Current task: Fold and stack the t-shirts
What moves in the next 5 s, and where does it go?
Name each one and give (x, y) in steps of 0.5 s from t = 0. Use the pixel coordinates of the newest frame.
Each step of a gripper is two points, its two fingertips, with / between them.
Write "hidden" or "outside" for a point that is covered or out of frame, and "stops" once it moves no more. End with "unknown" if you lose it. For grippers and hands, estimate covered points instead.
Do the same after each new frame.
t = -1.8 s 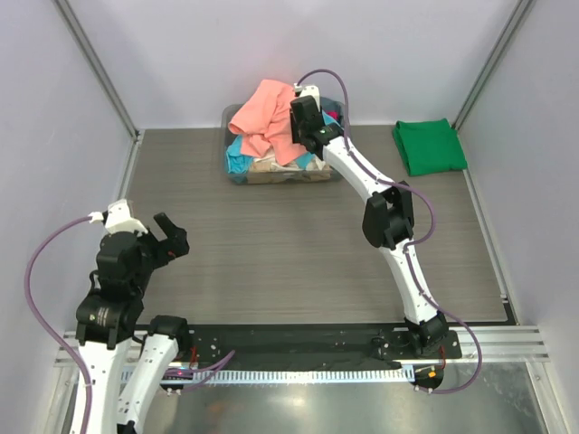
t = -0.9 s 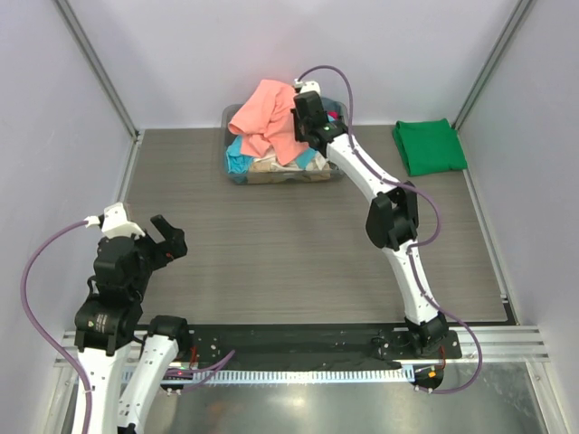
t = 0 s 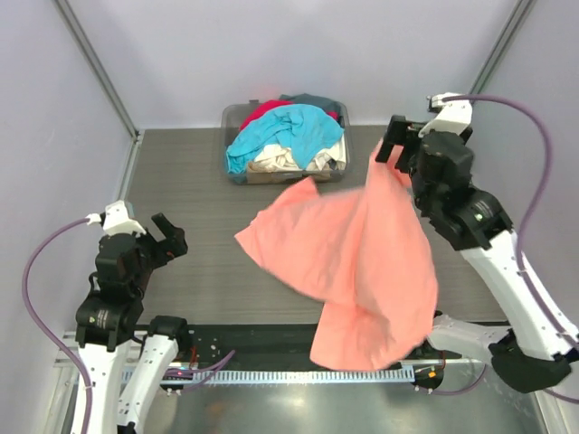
salmon pink t-shirt: (357, 262) (345, 283) (342, 288) stops
clear plastic bin of clothes: (285, 143) (285, 143) (287, 142) (264, 143) (177, 150) (168, 150) stops
robot's left gripper: (149, 242)/(182, 228) (174, 211)/(205, 198) (210, 162)/(232, 152) (223, 161)/(225, 160) (95, 175)/(118, 159) (205, 129)/(233, 121) (227, 170)/(239, 170) (212, 159)/(235, 157) (239, 150)/(267, 148) (272, 188)/(295, 190) (281, 188)/(296, 188)
robot's right gripper: (387, 135)/(429, 141) (383, 199)/(416, 209) (367, 214)/(397, 222) (365, 217)/(395, 223) (362, 218)/(392, 224) (363, 216)/(393, 222) (363, 217)/(393, 223) (363, 219)/(393, 224) (384, 223)/(413, 235) (386, 227)/(414, 242) (393, 231)/(420, 249)

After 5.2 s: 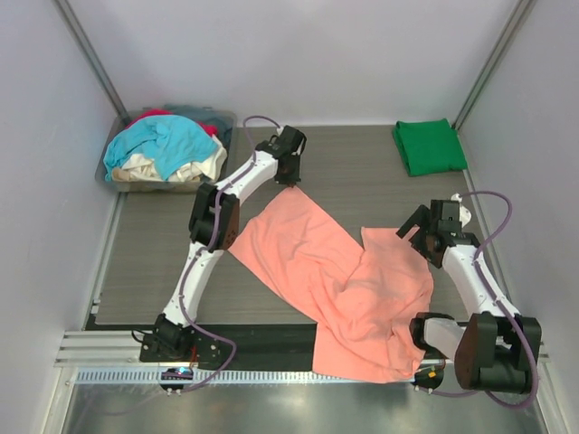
salmon pink t-shirt: (342, 288) (342, 288) (342, 284) (343, 254) (350, 227) (346, 281) (332, 253) (326, 251) (325, 251) (325, 250) (329, 239)
robot's left gripper: (294, 186)/(294, 186) (289, 196)/(289, 196) (274, 195)/(274, 195) (248, 154)/(248, 154) (173, 153)/(173, 153) (65, 187)/(65, 187) (192, 117)/(192, 117) (211, 158)/(236, 151) (226, 174)/(253, 169) (238, 205)/(262, 200) (246, 190)/(269, 183)
robot's right gripper: (401, 235)/(425, 255) (412, 234)/(429, 252) (404, 231)/(404, 231) (440, 151)/(440, 151) (502, 144)/(502, 144) outside (450, 75)/(450, 75) (394, 136)/(420, 142) (376, 145)/(402, 153) (370, 197)/(394, 205) (366, 174)/(389, 180)

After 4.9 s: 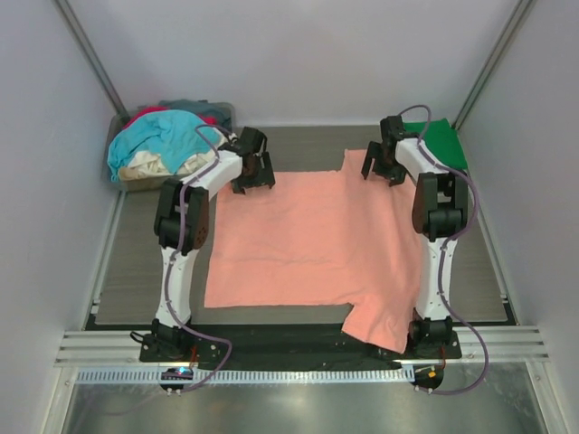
salmon pink t-shirt: (327, 241) (337, 223) (337, 223) (337, 223) (337, 223) (337, 223) (337, 221) (333, 218) (331, 216) (330, 216) (326, 214)
robot's left gripper: (245, 192)/(268, 186) (249, 184)/(271, 176) (210, 177)/(237, 169) (209, 281)/(233, 276) (218, 298)/(233, 293) (234, 285)/(234, 285) (229, 268)/(229, 268) (213, 256)/(213, 256) (210, 255)/(210, 255) stops
robot's right gripper: (367, 179)/(390, 185) (360, 157)/(382, 164) (372, 141)/(398, 149) (405, 203)/(434, 219) (403, 210)/(429, 227) (400, 232)/(425, 252) (359, 286)/(386, 303) (360, 291)/(386, 306) (363, 289)/(383, 303) (375, 303)/(376, 303) (371, 285)/(371, 285)

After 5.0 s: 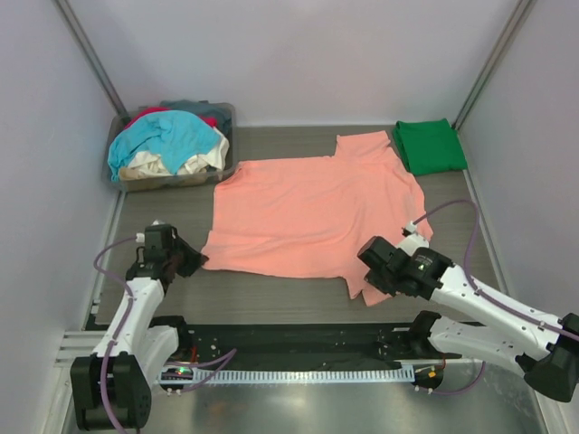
salmon pink t-shirt: (326, 213) (326, 202) (327, 198) (326, 194) (326, 193) (326, 193) (325, 194) (324, 199) (315, 214) (312, 218) (312, 218)
robot's left gripper: (206, 258)/(206, 258) (204, 236)/(204, 236) (212, 230)/(212, 230) (213, 214)/(219, 208) (207, 240)/(223, 224) (213, 244)/(226, 229) (221, 233)/(225, 228) (209, 229)/(209, 229) (201, 261)/(201, 261) (196, 263)/(206, 249) (186, 233)/(201, 223)
robot's right gripper: (371, 279)/(371, 280) (381, 239)/(382, 239) (390, 201)/(390, 201) (375, 173)/(398, 176) (398, 192)/(426, 203) (387, 224)/(407, 233) (396, 233)/(398, 234) (421, 227)/(422, 228) (413, 242)/(429, 254) (409, 223)/(432, 240) (359, 235)/(375, 240)

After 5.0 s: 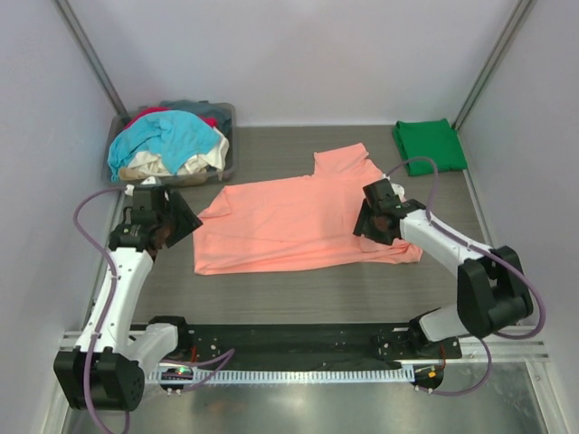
robot's left gripper: (186, 232)/(201, 222) (187, 236)/(202, 227) (186, 236)/(201, 226) (186, 236)/(201, 226) (185, 234)/(202, 225) (188, 236)/(203, 228) (198, 223)/(210, 216) (224, 199)/(234, 197) (213, 203)/(223, 201) (209, 200)/(227, 199) (214, 208)/(229, 207)
robot's right gripper: (359, 233)/(377, 239) (363, 244)/(367, 245) (365, 233)/(365, 233) (353, 198)/(373, 202) (358, 138)/(378, 143) (353, 139)/(367, 143) (355, 142)/(355, 142) stops

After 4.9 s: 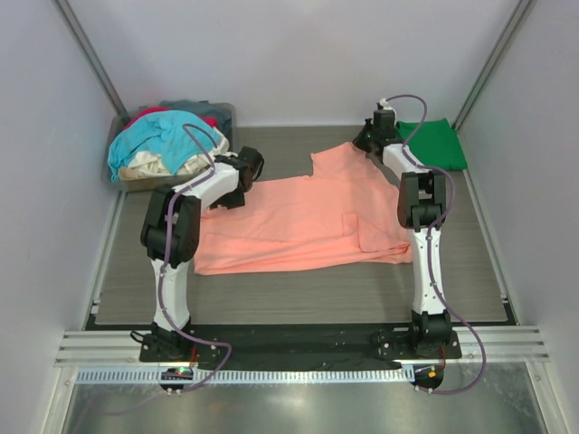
salmon pink t-shirt: (312, 218) (312, 218) (312, 218) (311, 218) (307, 218) (307, 224) (307, 228) (311, 234) (314, 236) (314, 235) (301, 219)
robot's left gripper: (212, 208)/(227, 207) (216, 211)/(230, 209) (222, 209)/(222, 209) (203, 189)/(203, 189) (191, 189)/(191, 189) (192, 197)/(192, 197) (194, 198)/(194, 198) (192, 211)/(192, 211) (168, 231)/(190, 223) (211, 231)/(230, 228) (227, 244)/(244, 240)
robot's right gripper: (353, 143)/(353, 143) (353, 143)/(353, 143) (353, 143)/(353, 143) (351, 152)/(351, 152) (363, 152)/(363, 152) (381, 172)/(381, 172) (412, 182)/(412, 182) (411, 206)/(411, 206) (411, 221)/(426, 236) (380, 230)/(395, 243) (364, 181)/(378, 192)

